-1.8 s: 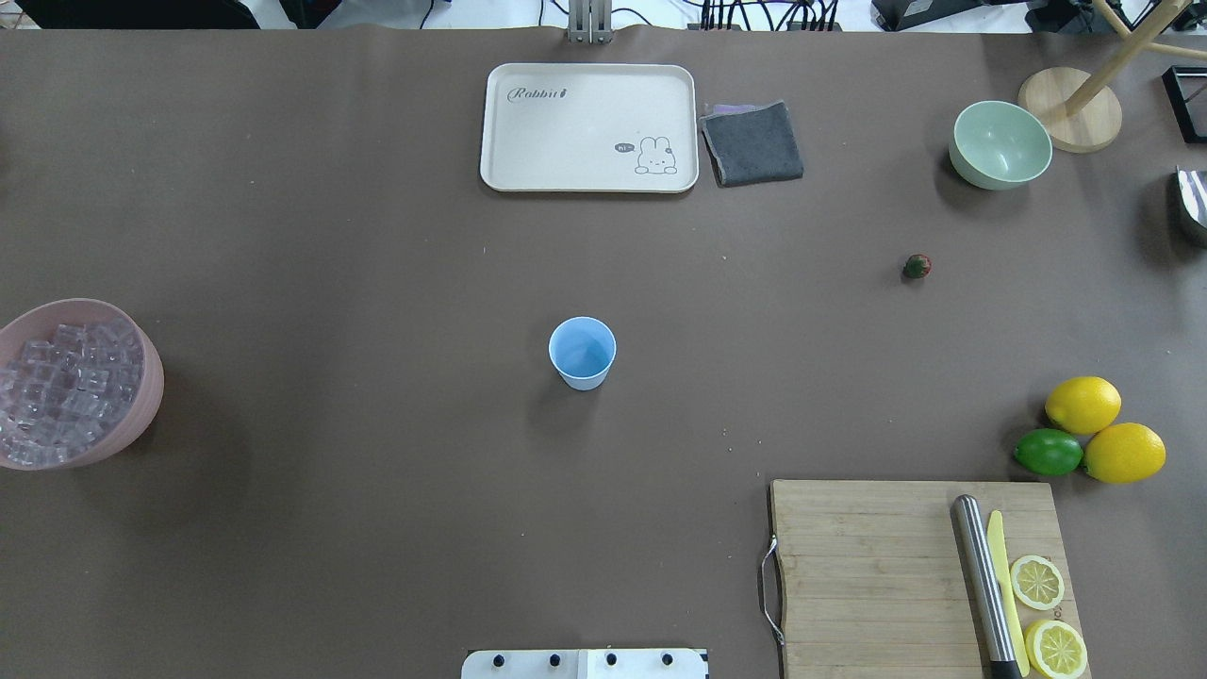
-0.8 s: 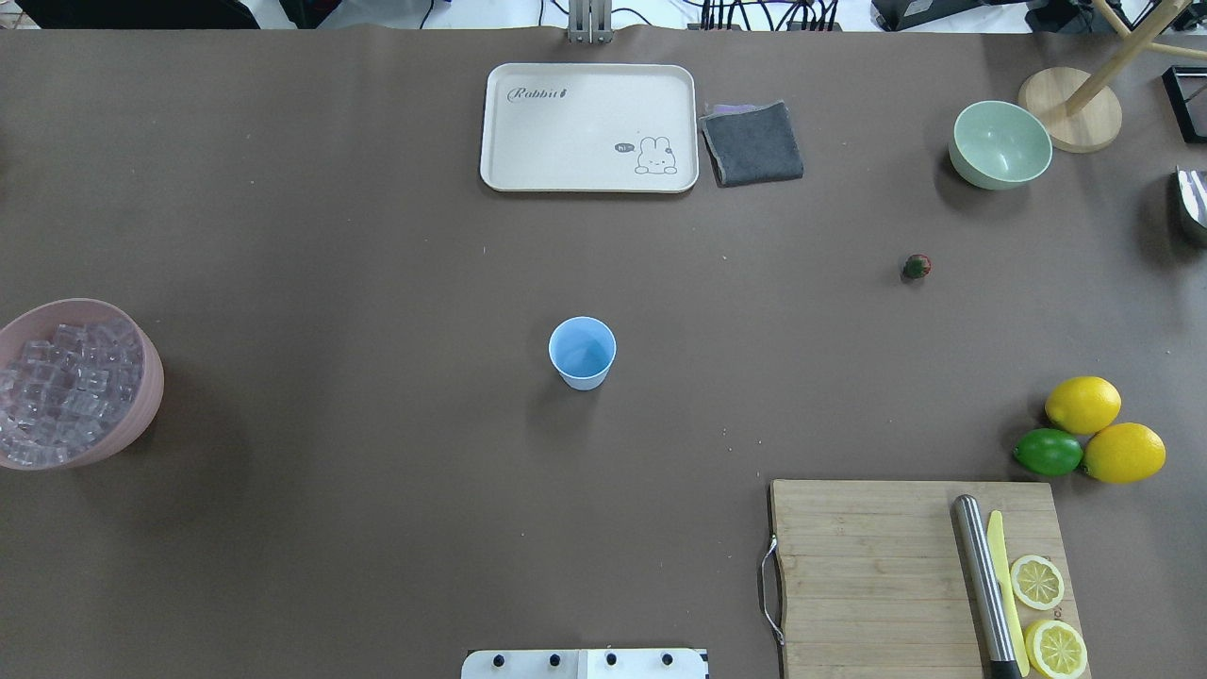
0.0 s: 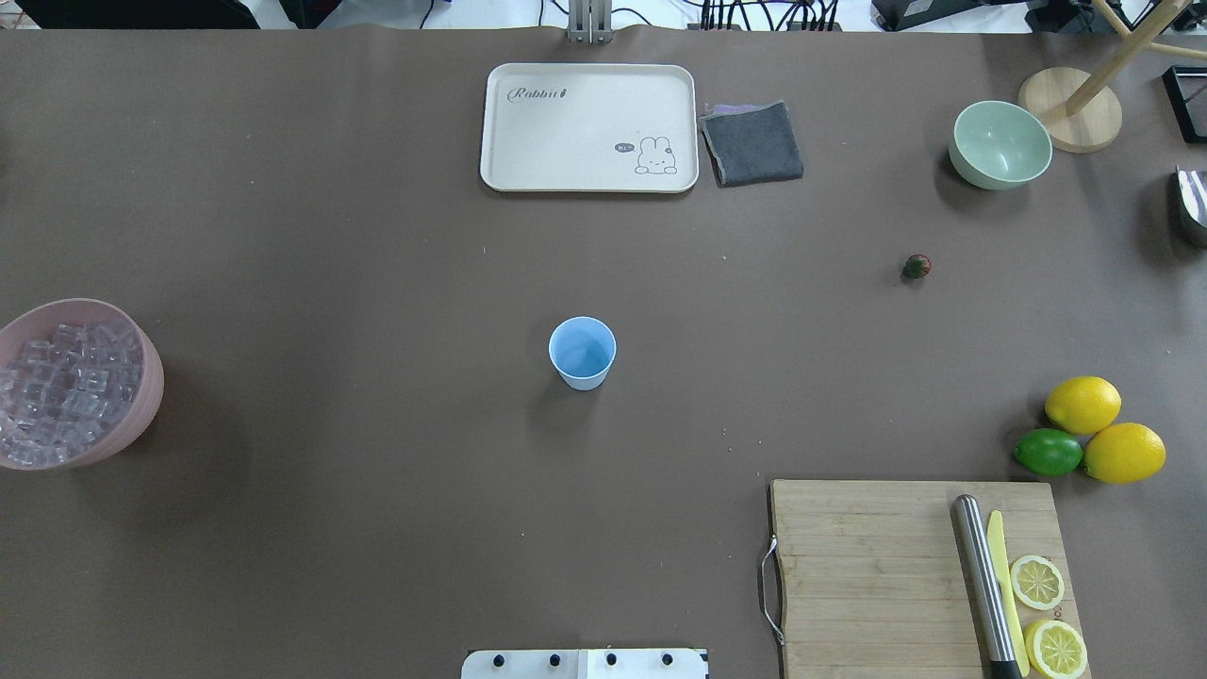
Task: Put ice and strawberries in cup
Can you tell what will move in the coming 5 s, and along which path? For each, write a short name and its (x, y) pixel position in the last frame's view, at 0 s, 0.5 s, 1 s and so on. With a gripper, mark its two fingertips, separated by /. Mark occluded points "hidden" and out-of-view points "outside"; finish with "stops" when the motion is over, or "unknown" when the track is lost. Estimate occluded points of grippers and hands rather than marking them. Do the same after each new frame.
robot's left gripper: outside outside outside outside outside/(32, 152) outside/(22, 220) outside/(12, 321) (25, 354)/(84, 381) (25, 383)/(84, 406) (67, 381)/(97, 393) (74, 376)/(107, 389)
robot's right gripper: outside outside outside outside (1170, 197)/outside (1063, 207)/(1134, 220) (1053, 215)/(1124, 227) stops

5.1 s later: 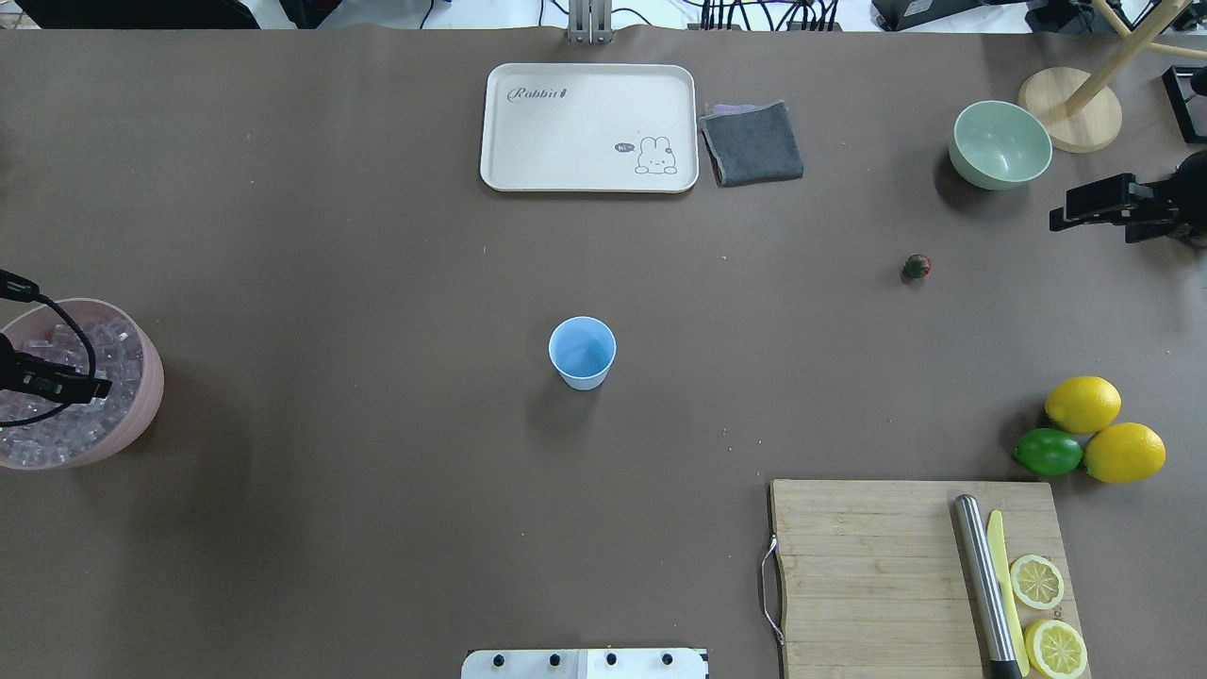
clear ice cube: (91, 400) (90, 400) (89, 403) (90, 404) (93, 402) (89, 401) (99, 364) (110, 326) (208, 250) (349, 231) (470, 270)
robot's left gripper: (73, 376)/(106, 389) (67, 377)/(104, 392) (49, 389)/(97, 403) (56, 393)/(100, 404) (65, 391)/(104, 401) (68, 395)/(98, 403) (76, 391)/(104, 399) (92, 327)/(117, 333) (187, 222)/(213, 220) (359, 225)/(387, 214) (494, 290)/(523, 277)

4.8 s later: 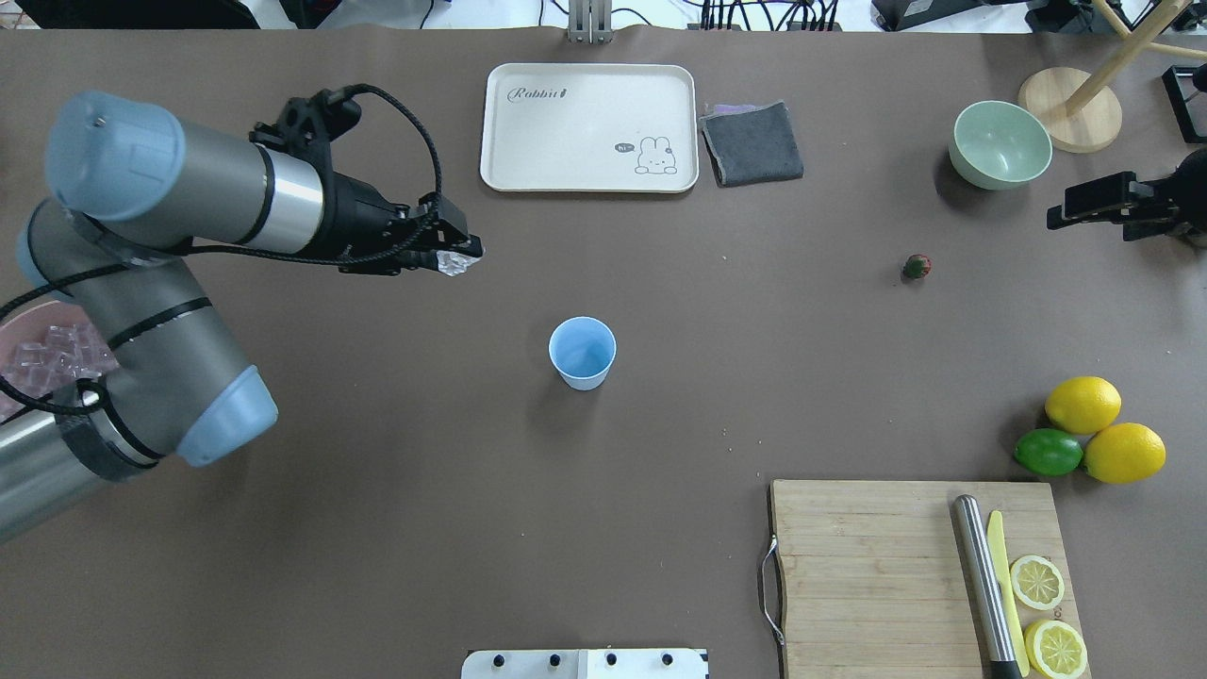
clear ice cube: (455, 260) (496, 285) (537, 310) (578, 335) (580, 348) (581, 361) stops
robot's left gripper: (454, 266)/(483, 254) (540, 326)/(570, 313) (563, 335)/(592, 323) (559, 337)/(595, 322) (527, 334)/(588, 310) (383, 271)/(447, 266) (230, 259)/(300, 271) (109, 285)/(180, 306) (50, 327)/(117, 351) (53, 362)/(103, 382) (71, 383)/(108, 399)
robot's right gripper: (1051, 220)/(1122, 230) (1049, 216)/(1120, 227) (1046, 216)/(1118, 225) (1041, 218)/(1113, 226) (1039, 219)/(1110, 227) (1034, 224)/(1106, 232) (1030, 228)/(1102, 235) (1028, 229)/(1100, 236) stops

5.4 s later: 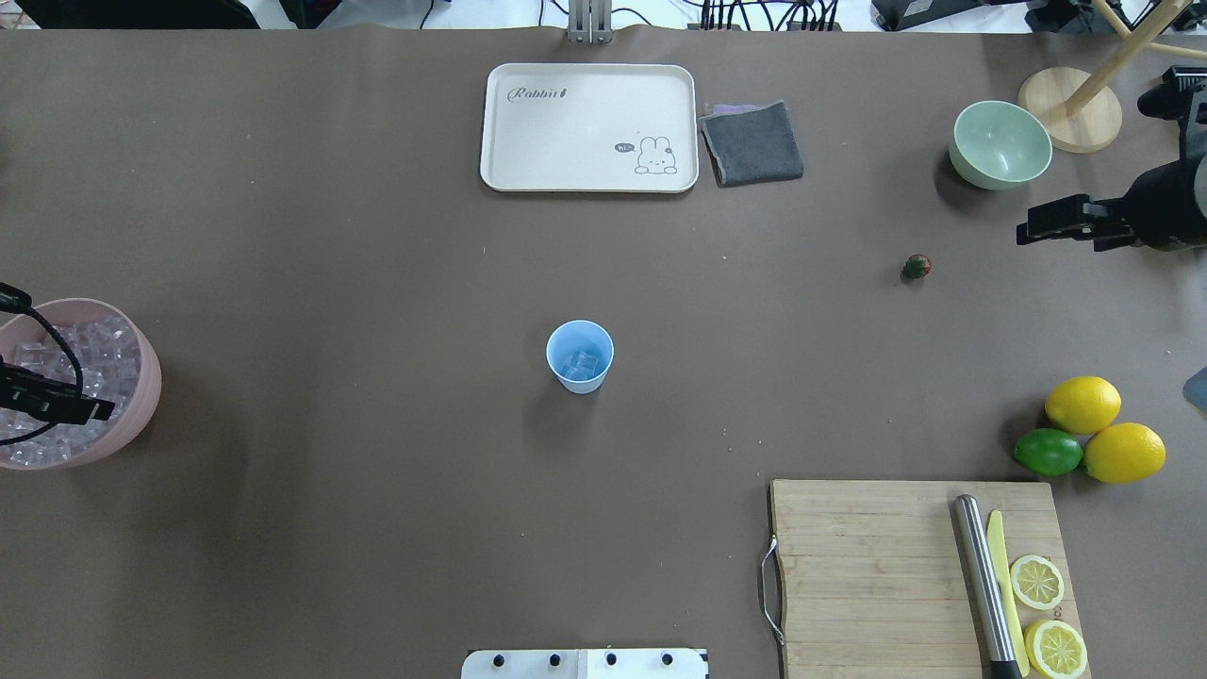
clear ice cube: (87, 430) (87, 430) (87, 430) (87, 431) (87, 434) (108, 382) (133, 323) (200, 293) (331, 303) (461, 313) (555, 328)
robot's left gripper: (74, 395)/(109, 412) (69, 407)/(102, 424) (73, 412)/(104, 428) (75, 415)/(103, 429) (84, 419)/(98, 426) (91, 419)/(104, 426) (113, 349)/(126, 354) (187, 240)/(202, 242) (341, 235)/(358, 232) (486, 291)/(504, 286) (551, 323)/(569, 318)

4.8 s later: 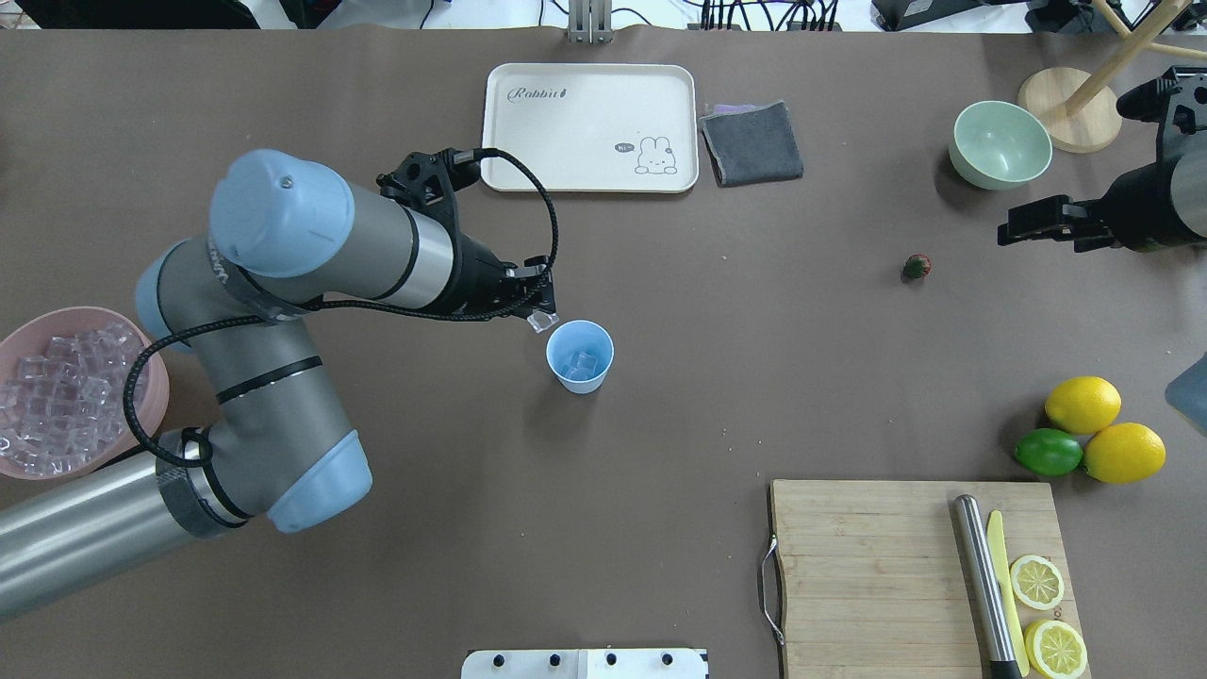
clear ice cube: (541, 319) (571, 337) (579, 333) (582, 346) (584, 359) stops
robot's left gripper: (532, 312)/(551, 307) (560, 328)/(578, 323) (567, 323)/(586, 318) (542, 332)/(604, 315) (486, 310)/(553, 297) (297, 251)/(377, 264) (11, 190)/(91, 225) outside outside outside outside
robot's right gripper: (1001, 236)/(1073, 242) (1000, 235)/(1071, 241) (999, 234)/(1070, 240) (999, 234)/(1070, 240) (996, 233)/(1068, 239) (995, 235)/(1066, 241) (991, 240)/(1062, 245) (990, 241)/(1061, 246) (943, 246)/(1013, 250) (902, 246)/(969, 249) (889, 260)/(951, 266)

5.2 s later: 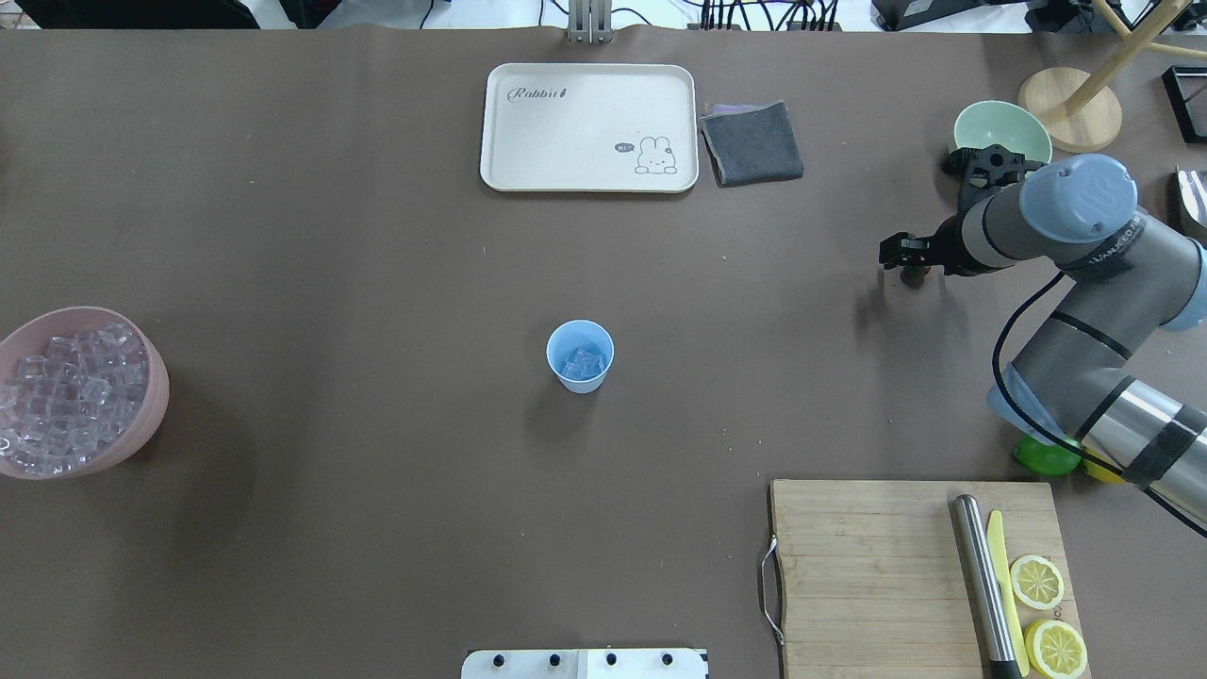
robot's right gripper: (887, 262)/(945, 267) (897, 263)/(931, 266) (892, 250)/(915, 252) (798, 227)/(823, 233) (645, 263)/(672, 267) (568, 304)/(596, 306) (554, 315)/(582, 318) (559, 322)/(586, 324) (564, 330)/(591, 332) (563, 340)/(590, 342) (551, 339)/(593, 342)

